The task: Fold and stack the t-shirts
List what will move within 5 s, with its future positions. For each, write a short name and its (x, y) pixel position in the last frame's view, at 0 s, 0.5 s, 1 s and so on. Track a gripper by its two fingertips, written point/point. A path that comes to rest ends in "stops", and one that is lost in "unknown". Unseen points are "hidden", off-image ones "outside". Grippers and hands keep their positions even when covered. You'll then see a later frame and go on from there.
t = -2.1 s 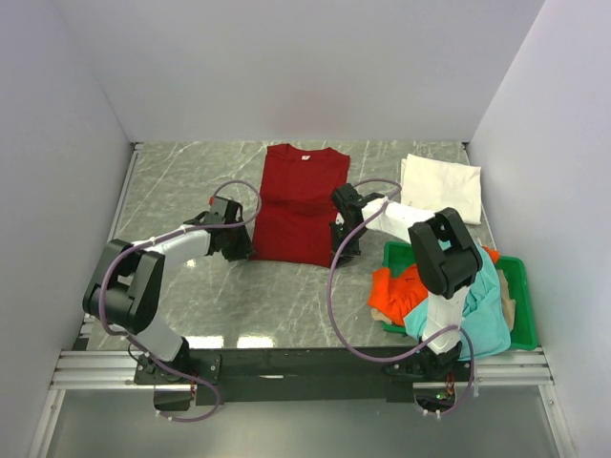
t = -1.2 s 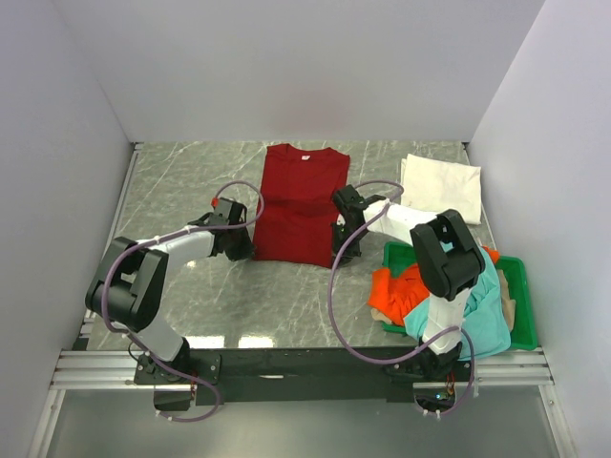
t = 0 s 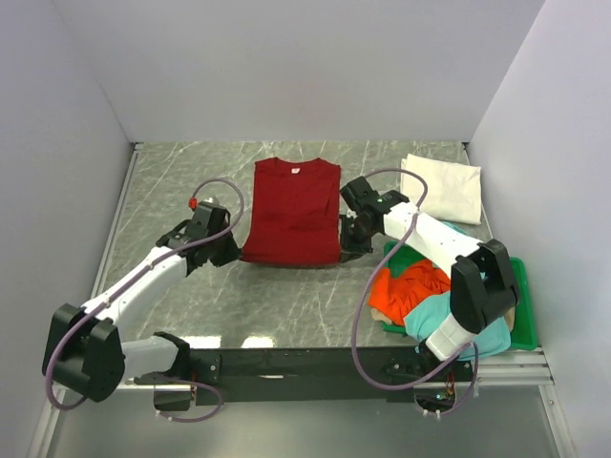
dark red t-shirt: (294, 213) (290, 235) (290, 237) (291, 233) (291, 229) (289, 224) stops
robot's left gripper: (240, 254)/(240, 254) (229, 271)/(229, 271) (232, 259)/(232, 259) (239, 225)/(239, 225) (241, 203)/(241, 203) (240, 201)/(240, 201) (226, 199)/(240, 189) (233, 225)/(247, 216) (237, 225)/(249, 218) (241, 224)/(248, 220) (246, 224)/(248, 222)
robot's right gripper: (342, 260)/(342, 260) (342, 279)/(342, 279) (346, 266)/(346, 266) (346, 227)/(346, 227) (337, 196)/(337, 196) (330, 192)/(330, 192) (317, 182)/(338, 186) (322, 211)/(341, 215) (322, 216)/(340, 220) (323, 220)/(339, 225) (319, 218)/(333, 223)

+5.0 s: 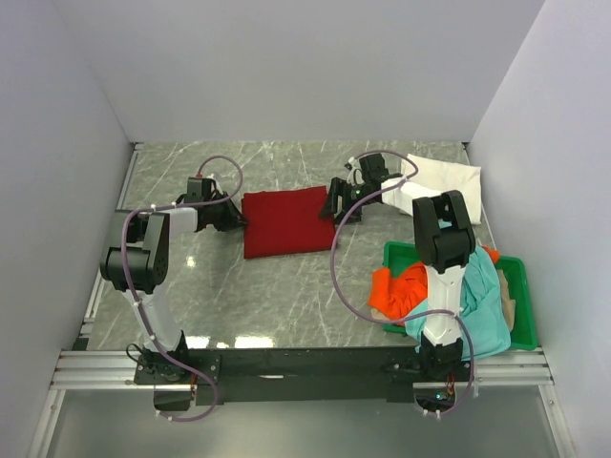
dark red t-shirt: (288, 222) (293, 221) (298, 220) (334, 212) (372, 204) (390, 188) (406, 172) (418, 161) (423, 160) (429, 161) (435, 169)
robot's right gripper: (319, 218)/(333, 223) (315, 221)/(320, 223) (329, 218)/(329, 218) (375, 211)/(375, 211) (403, 188)/(403, 188) (419, 159)/(419, 159) (433, 154)/(433, 154) (433, 143)/(433, 143) (441, 145)/(441, 145) (446, 146)/(446, 146) (462, 157)/(462, 157)

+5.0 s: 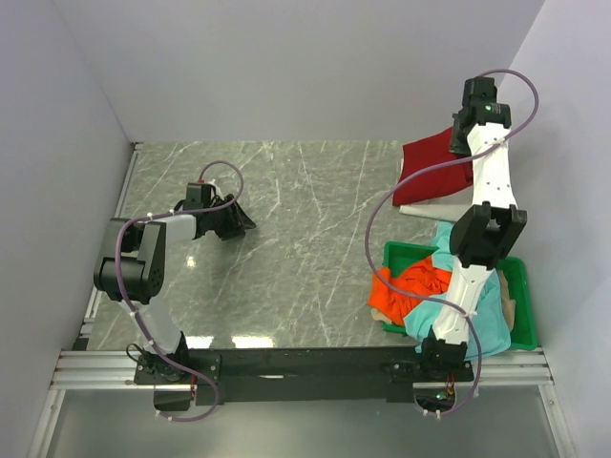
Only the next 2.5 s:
dark red t-shirt: (435, 168) (437, 177) (442, 183) stops
robot's left gripper: (245, 233)/(255, 226) (245, 232)/(255, 226) (248, 235)/(259, 229) (238, 218)/(251, 212) (220, 218)/(235, 212) (216, 223)/(231, 216)
robot's right gripper: (462, 156)/(462, 156) (469, 168)/(469, 168) (472, 173)/(486, 175) (419, 177)/(430, 180) (354, 239)/(363, 241) (368, 239)/(378, 242)

